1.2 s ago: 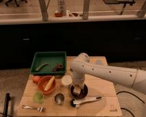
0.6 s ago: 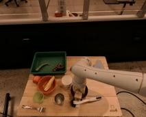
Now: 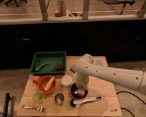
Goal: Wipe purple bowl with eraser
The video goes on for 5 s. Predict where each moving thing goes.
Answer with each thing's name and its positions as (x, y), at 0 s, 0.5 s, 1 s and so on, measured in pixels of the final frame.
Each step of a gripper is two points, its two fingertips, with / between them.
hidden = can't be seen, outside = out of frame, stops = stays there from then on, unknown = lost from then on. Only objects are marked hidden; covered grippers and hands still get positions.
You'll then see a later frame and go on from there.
whiteboard eraser: (81, 92) (78, 91) (77, 92) stops
robot gripper: (78, 89)/(85, 92) (75, 88)/(81, 90) (74, 89)/(81, 91) stops

